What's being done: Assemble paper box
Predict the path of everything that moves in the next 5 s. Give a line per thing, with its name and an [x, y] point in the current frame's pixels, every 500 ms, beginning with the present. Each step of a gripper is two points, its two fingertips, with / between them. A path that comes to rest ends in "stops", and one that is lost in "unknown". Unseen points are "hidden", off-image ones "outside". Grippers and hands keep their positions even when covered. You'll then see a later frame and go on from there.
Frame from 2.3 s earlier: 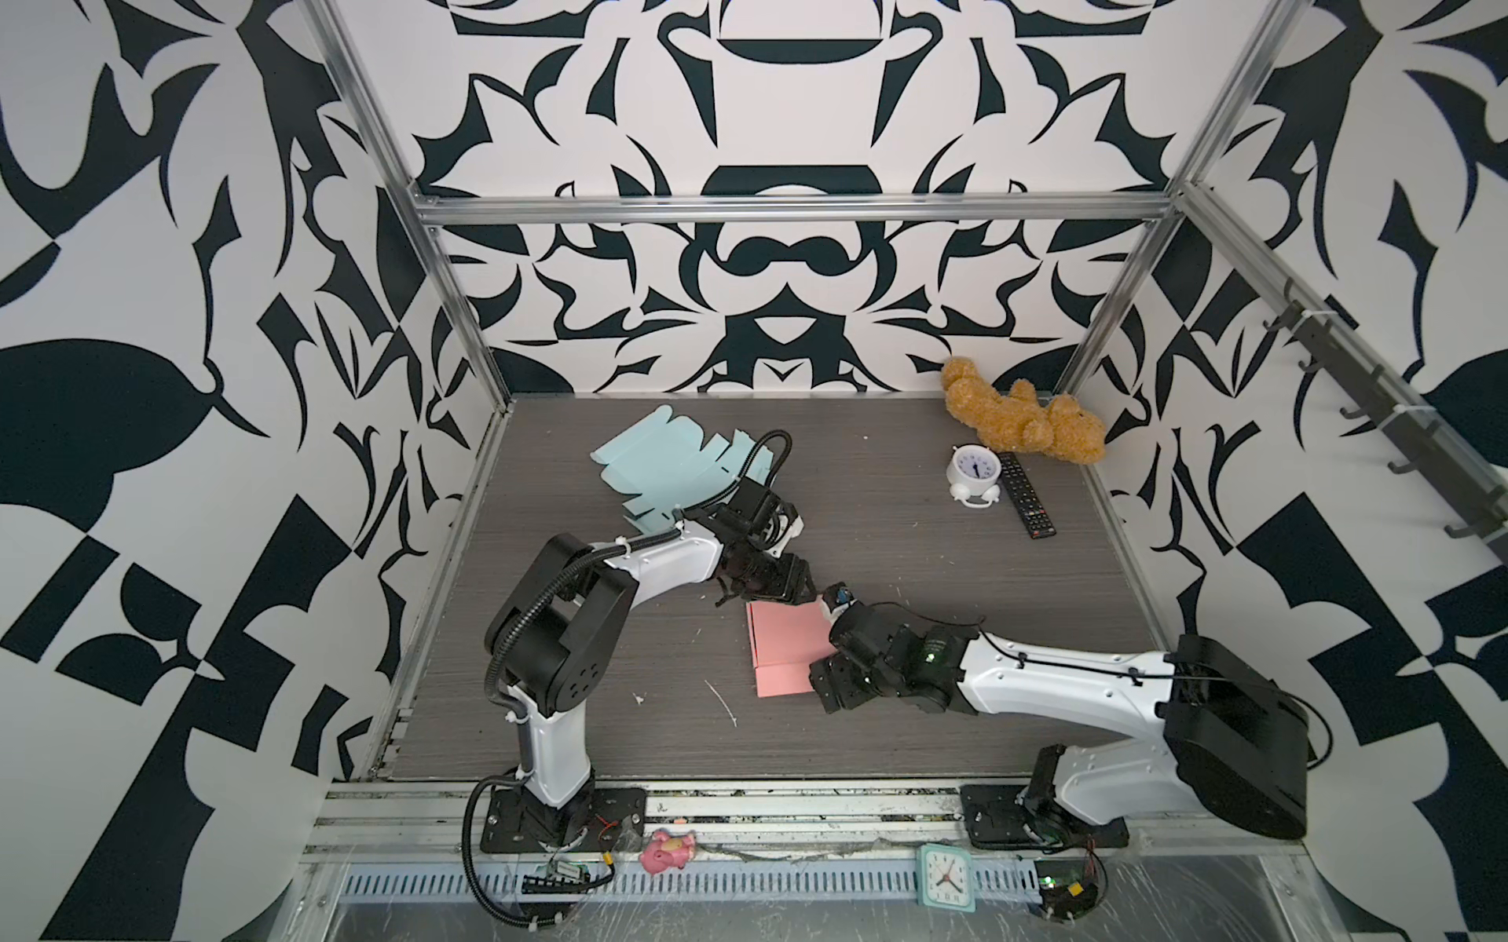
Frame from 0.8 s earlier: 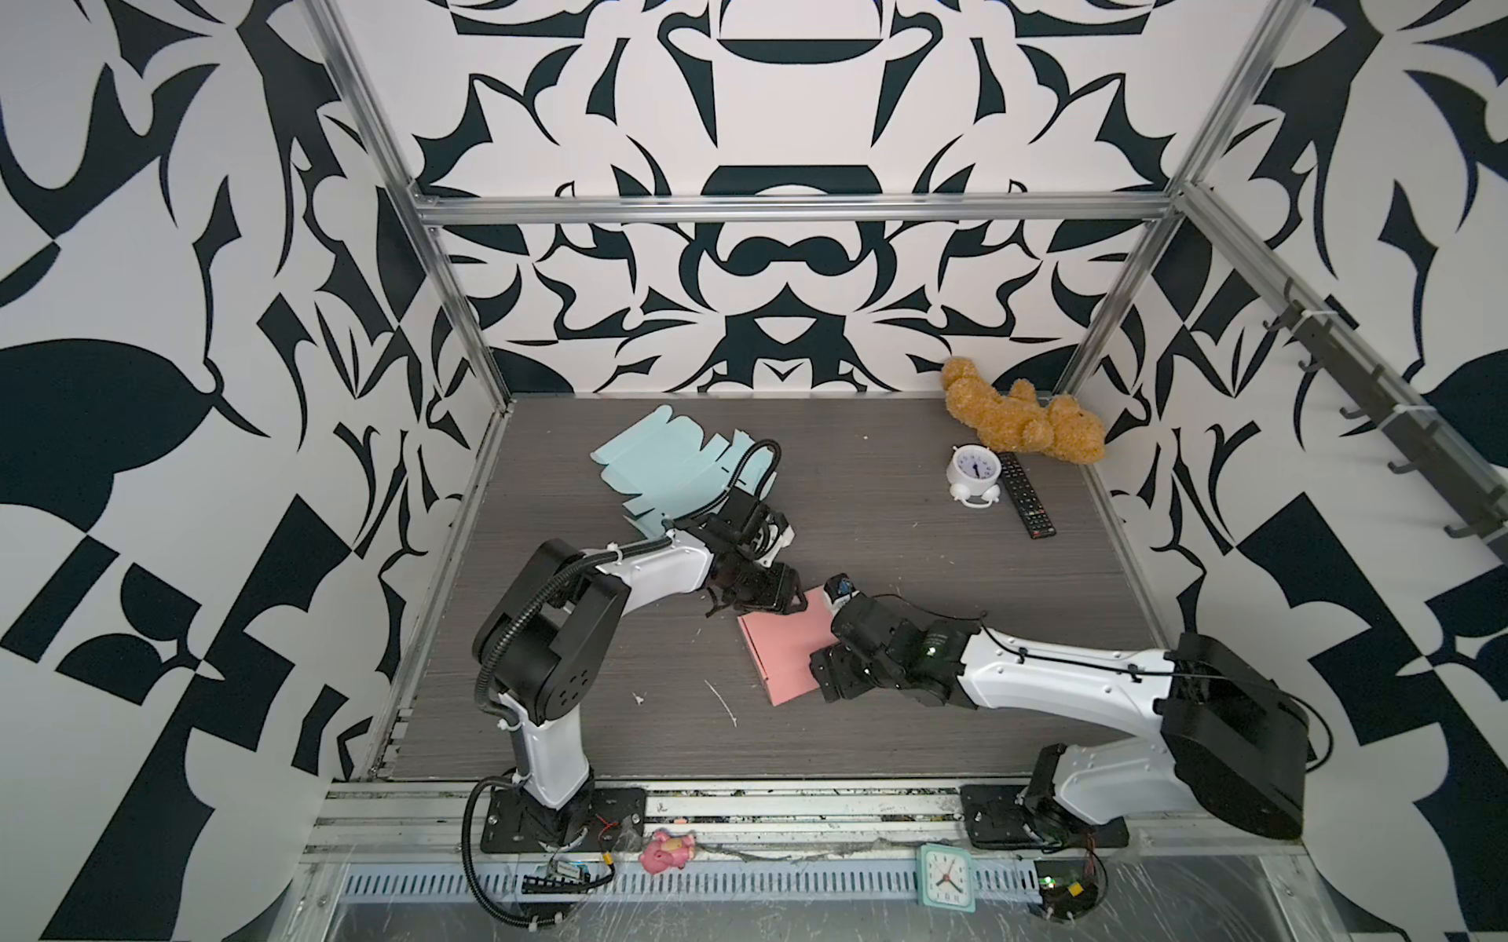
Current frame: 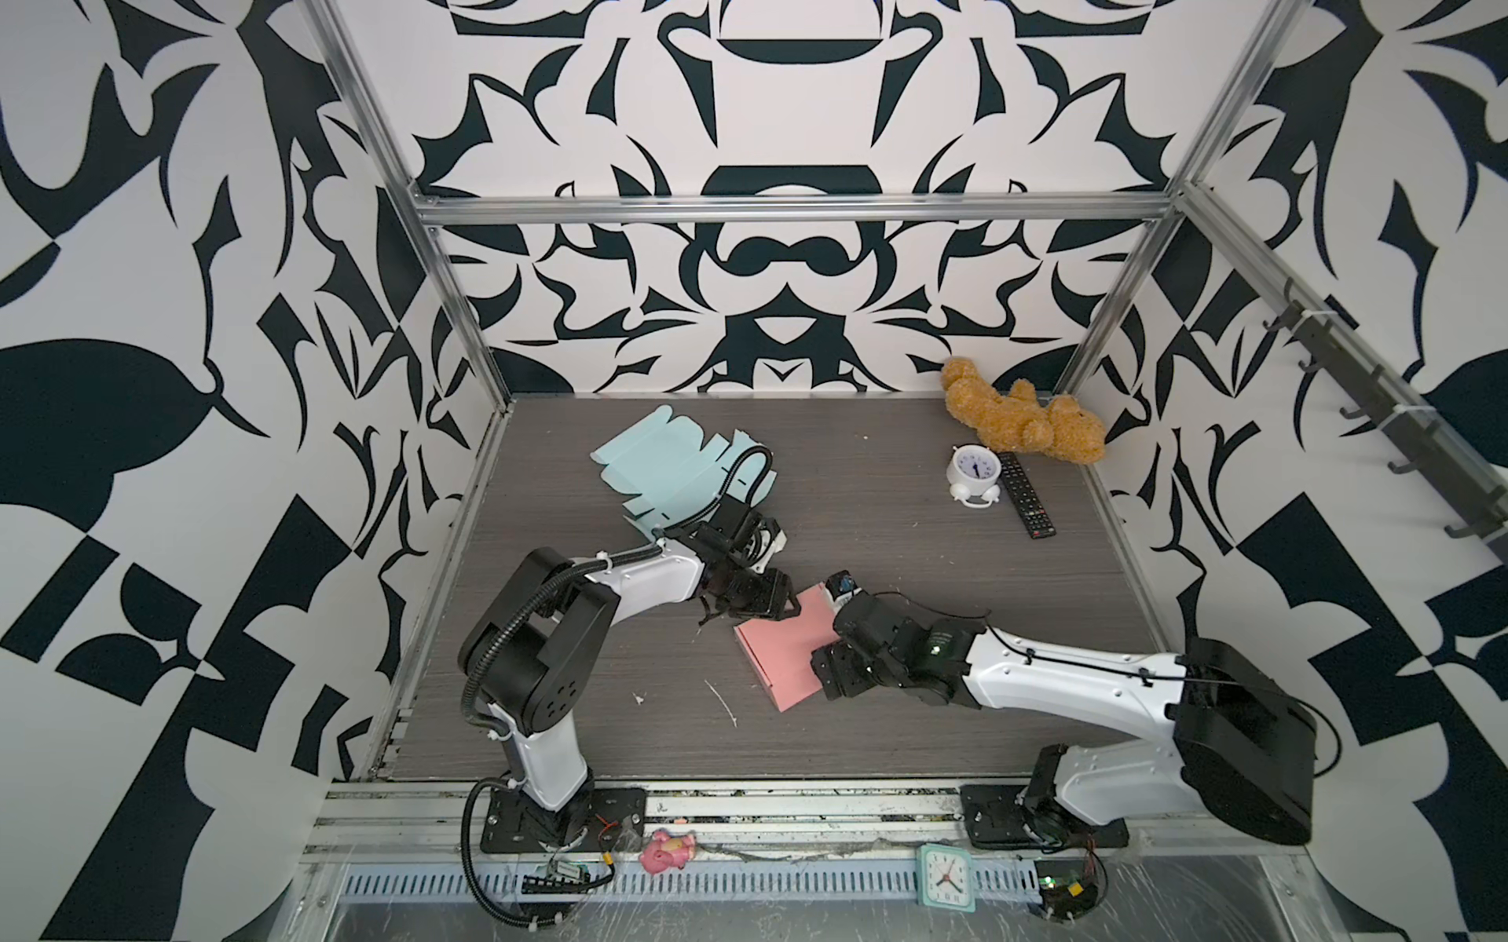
left gripper: [801, 605]/[789, 617] [785, 605]/[775, 617] [782, 612]/[770, 624] [782, 622]/[770, 633] [785, 624]/[775, 636] [781, 627]/[771, 639] [777, 630]/[766, 641] [775, 638]/[763, 649] [775, 654]/[763, 666] [777, 668]/[765, 681] [778, 667]/[766, 681]
right gripper: [813, 657]/[827, 695] [834, 657]/[848, 692] [846, 664]/[860, 699] [836, 666]/[851, 702] [829, 669]/[844, 702] [831, 670]/[845, 704] [833, 671]/[847, 705] [831, 676]/[845, 711] [822, 688]/[836, 723] stops

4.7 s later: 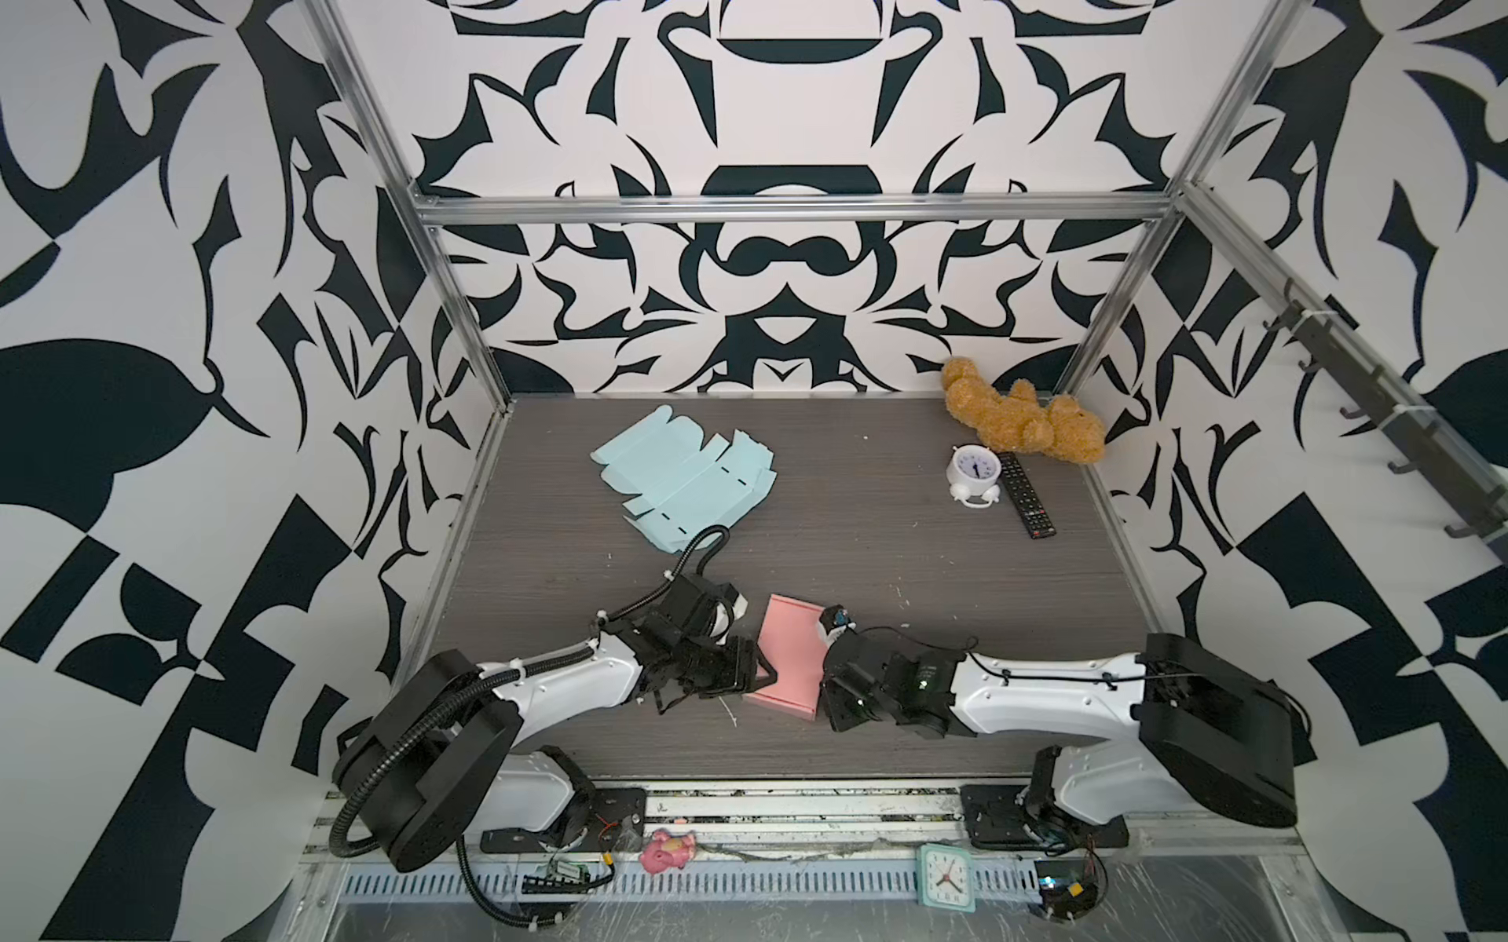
left gripper: [778, 674]/[766, 688] [778, 663]/[766, 677] [776, 652]/[766, 666] [786, 623]/[775, 635] [795, 609]/[783, 621] [803, 601]/[791, 613] [799, 593]/[787, 605] [789, 638]/[773, 661] [785, 693]/[765, 717] [787, 714]/[769, 736] [793, 713]/[776, 733]
right gripper: [820, 692]/[834, 725] [824, 682]/[838, 716] [832, 668]/[846, 703] [843, 646]/[857, 678] [840, 635]/[852, 666] [842, 634]/[855, 665] [847, 638]/[863, 670] [826, 614]/[844, 643] [803, 591]/[824, 617] [791, 597]/[812, 618] [787, 601]/[809, 621]

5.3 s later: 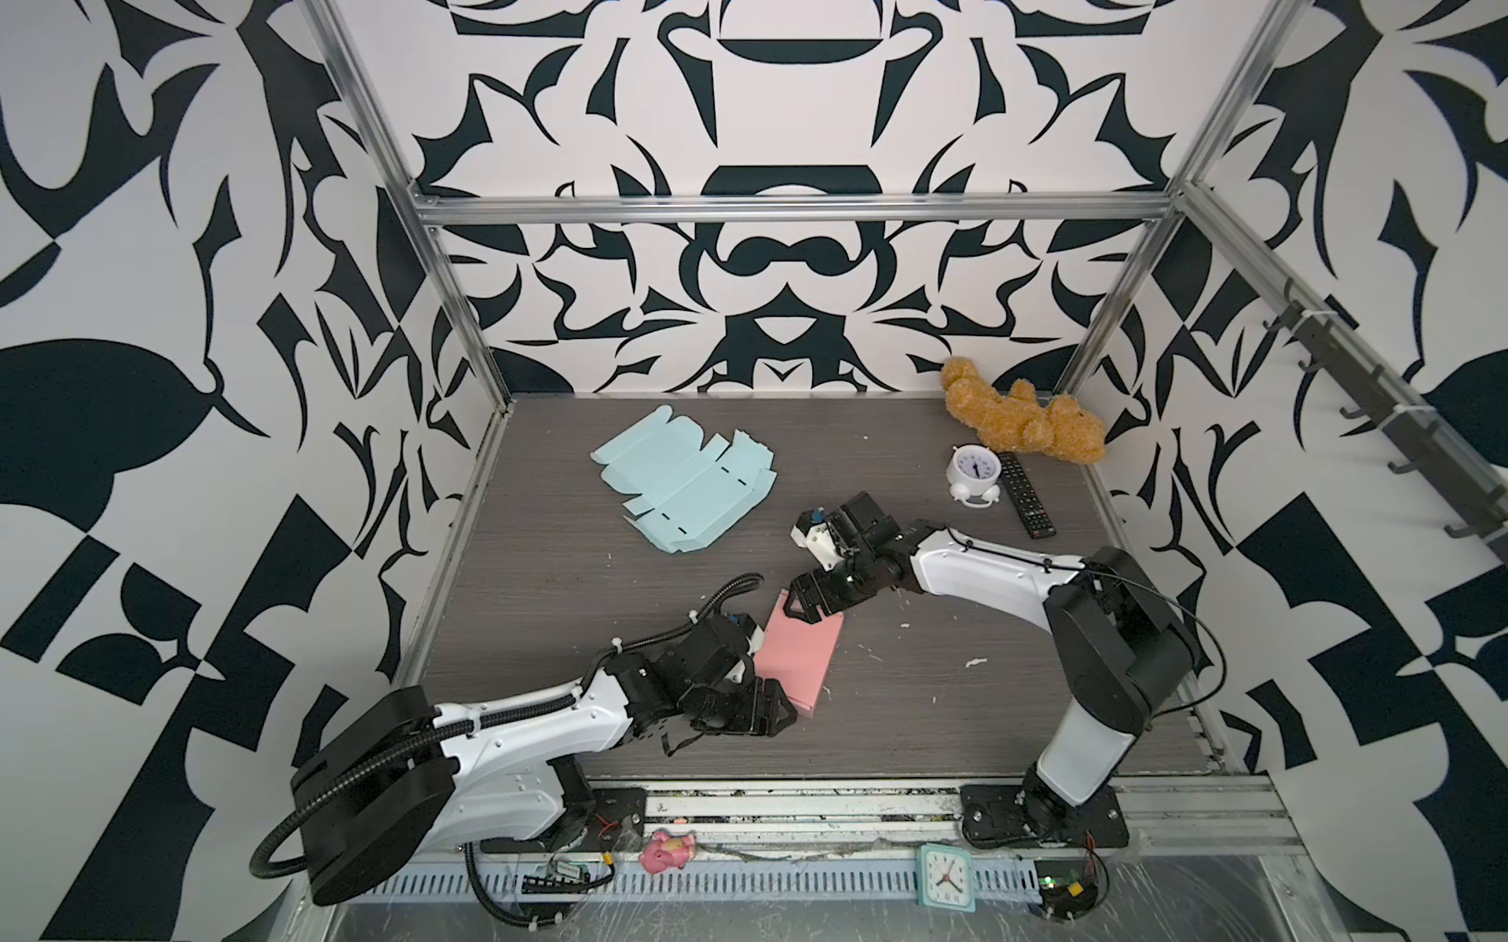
pink paper box: [796, 650] [798, 648] [804, 639] [821, 617] [834, 589] [846, 560] [852, 529] [855, 503] [860, 487] stops
left gripper: [796, 711]/[780, 730] [795, 694]/[780, 710] [792, 669]/[780, 686] [801, 634]/[789, 649] [813, 592]/[800, 605] [825, 549]/[811, 562] [830, 511]/[817, 523] [834, 484]/[822, 497] [838, 476]/[826, 489] stops
right gripper: [785, 603]/[808, 622] [793, 609]/[817, 628] [805, 611]/[829, 629] [825, 601]/[847, 617] [840, 581]/[860, 598] [852, 560]/[872, 576] [856, 531]/[874, 546] [860, 500]/[876, 514] [866, 479]/[880, 492] [860, 474]/[876, 487] [864, 463]/[879, 479]

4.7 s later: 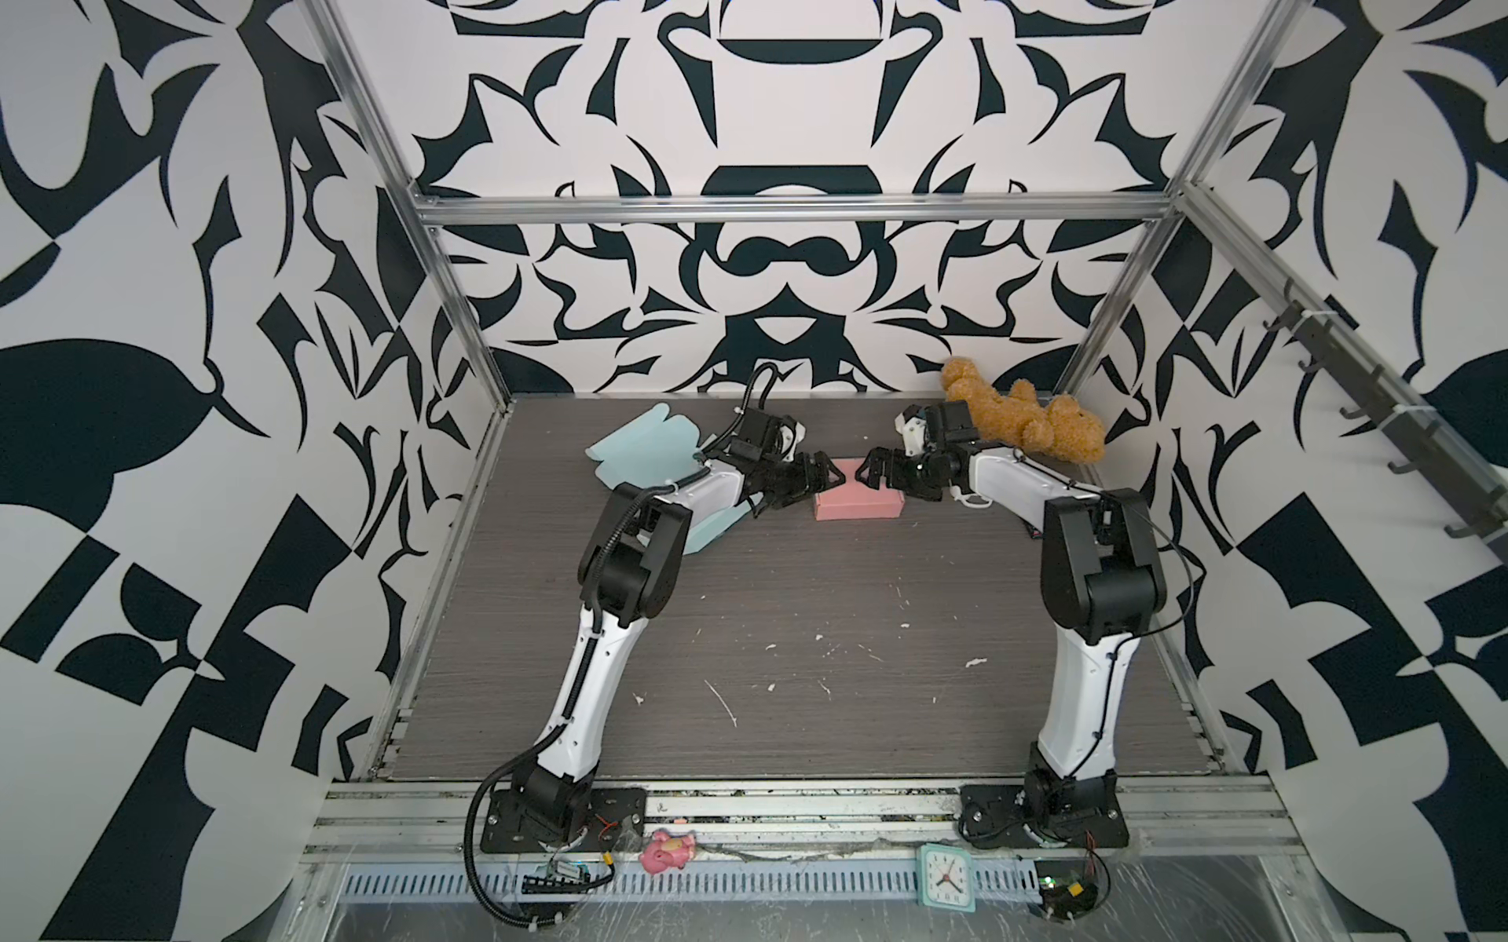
light blue flat box blank: [679, 476] [679, 476] [679, 476] [679, 476] [679, 476] [679, 476] [679, 476] [684, 500] [691, 529] [698, 559] [703, 575]
left gripper: [846, 476]/[832, 487] [835, 471]/[823, 486] [777, 497]/[763, 512] [705, 522]/[691, 538] [668, 533]/[655, 549] [655, 534]/[643, 550] [641, 534]/[631, 551] [644, 560]/[634, 576] [650, 591]/[640, 606] [656, 623]/[647, 637] [674, 651]/[665, 666]
right gripper: [855, 473]/[872, 487] [864, 466]/[879, 483] [843, 501]/[861, 520] [796, 543]/[816, 568] [779, 563]/[800, 588] [780, 566]/[803, 592] [782, 569]/[805, 595] [783, 584]/[807, 610] [784, 602]/[809, 628] [784, 620]/[810, 646] [785, 621]/[809, 645]

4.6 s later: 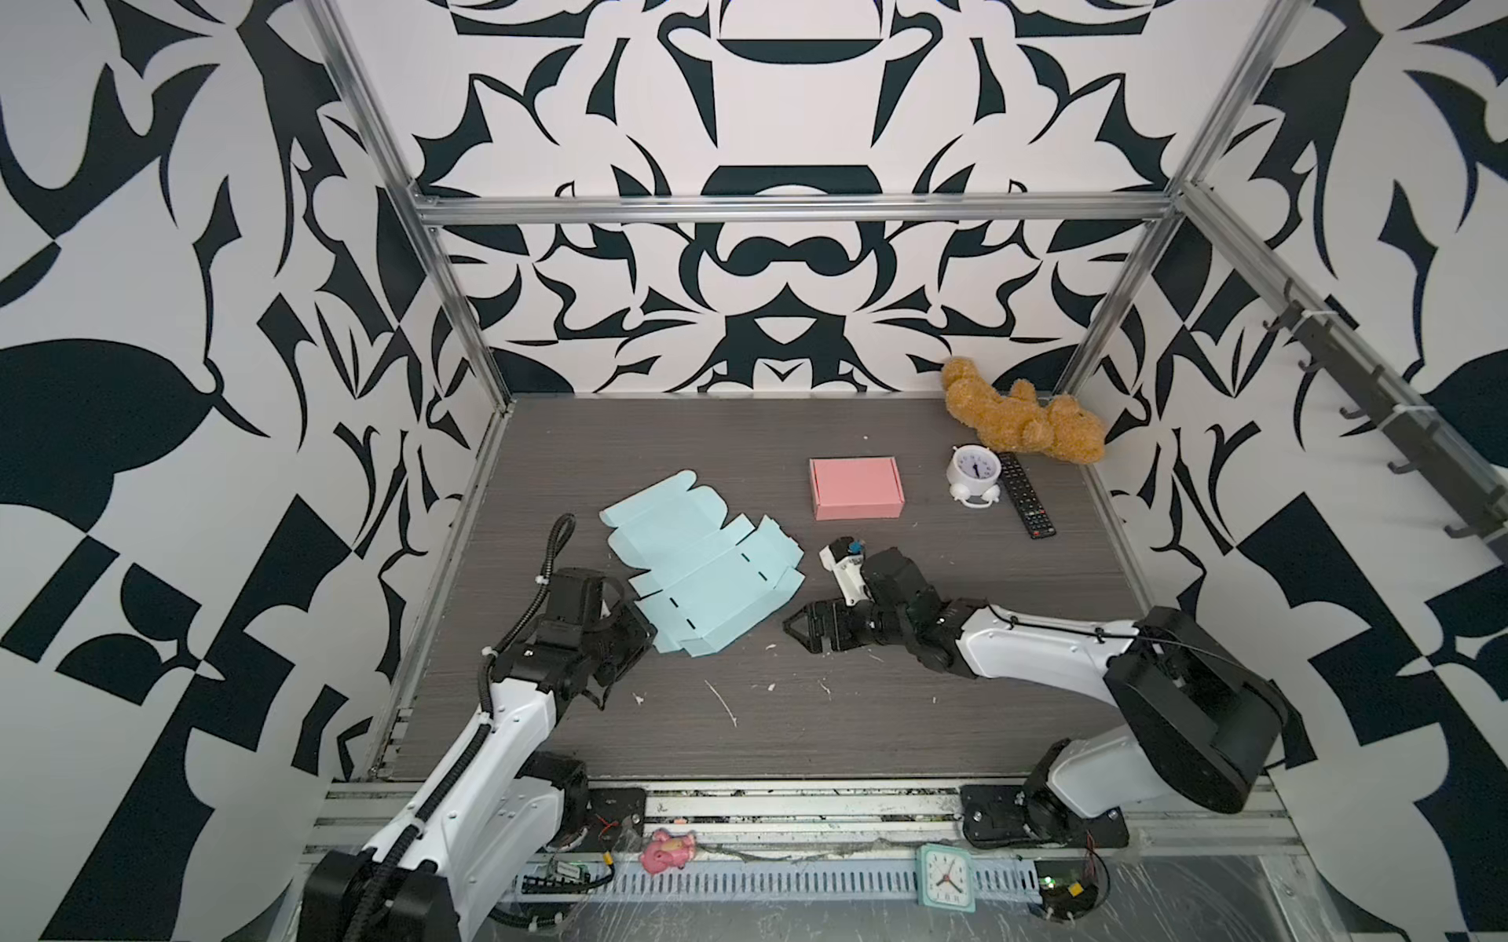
light blue flat box blank: [700, 565] [704, 578] [708, 591] [709, 593] [713, 597] [726, 603] [735, 608] stops
left gripper: [657, 629]/[648, 643] [679, 657]/[669, 672] [700, 684]/[691, 701] [714, 685]/[702, 702] [718, 654]/[708, 680] [717, 640]/[709, 662] [720, 644]/[713, 661] [711, 652]/[704, 669] [704, 653]/[699, 669] [724, 671]/[716, 686] [754, 689]/[743, 703]
right gripper: [785, 624]/[811, 650] [785, 620]/[808, 644] [785, 616]/[806, 637] [787, 610]/[808, 633] [795, 614]/[814, 637] [807, 601]/[826, 619] [817, 596]/[836, 611] [831, 618]/[853, 638] [813, 634]/[837, 652] [801, 629]/[825, 647] [800, 623]/[824, 640]

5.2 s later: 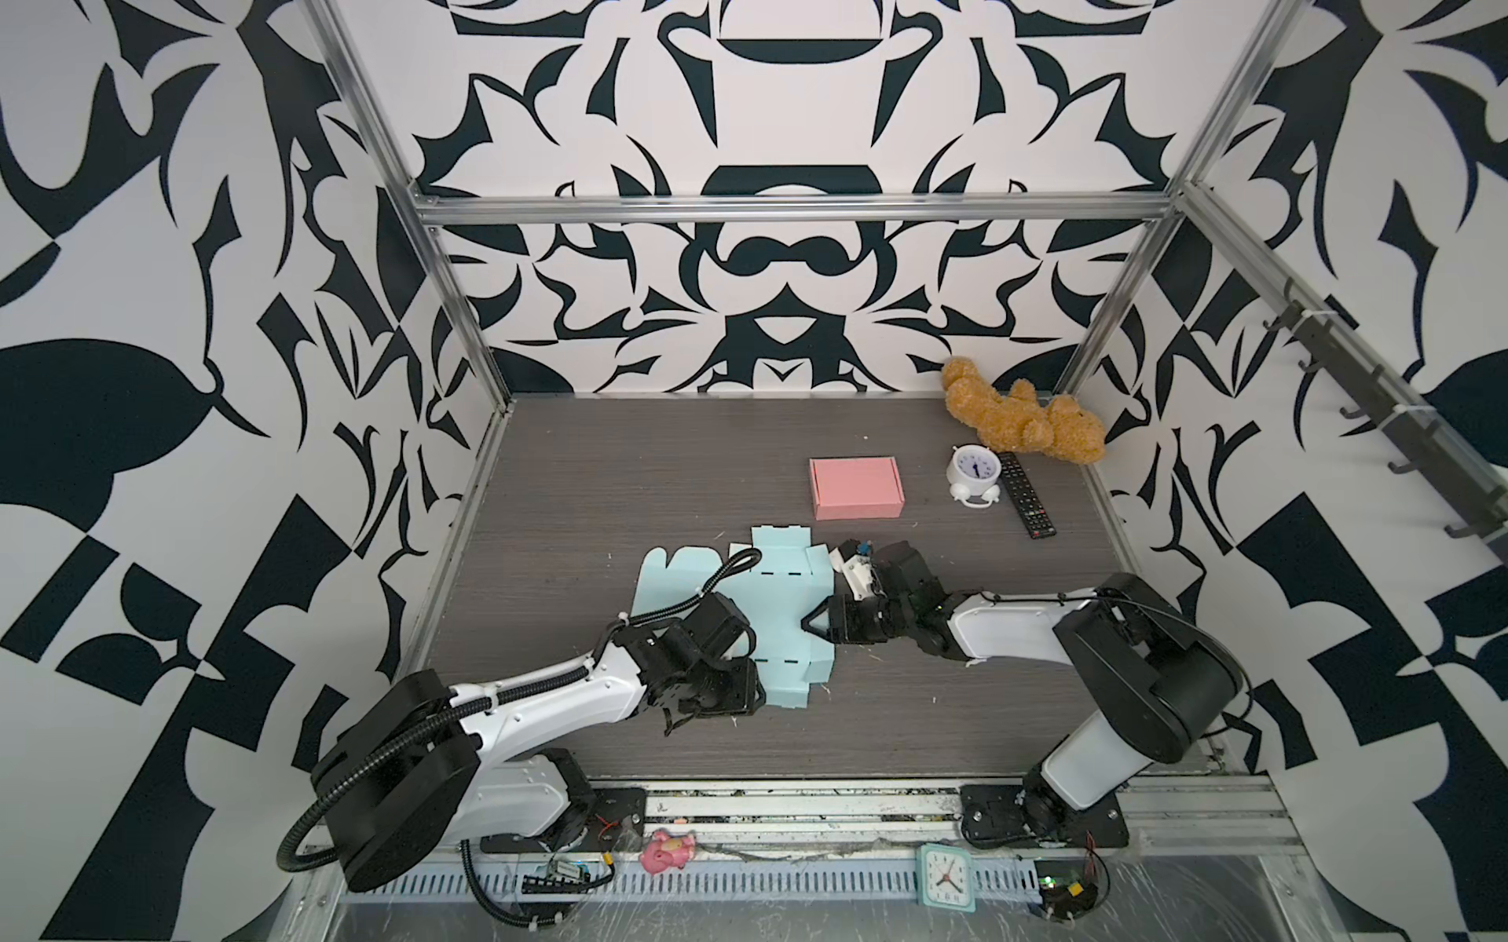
light blue flat box blank: [735, 617] [740, 618] [745, 619] [759, 634] [774, 649] [781, 662] stops
left gripper: [766, 695]/[754, 709] [771, 694]/[759, 709] [775, 692]/[763, 709] [765, 658]/[754, 675] [756, 624]/[744, 642] [763, 583]/[753, 599] [780, 550]/[770, 565] [792, 550]/[779, 568] [800, 569]/[784, 587] [758, 585]/[746, 602] [729, 596]/[719, 609]
right gripper: [801, 622]/[825, 638] [813, 621]/[834, 638] [825, 619]/[844, 638] [839, 615]/[858, 637] [854, 612]/[873, 636] [856, 613]/[876, 640] [850, 615]/[871, 643] stops

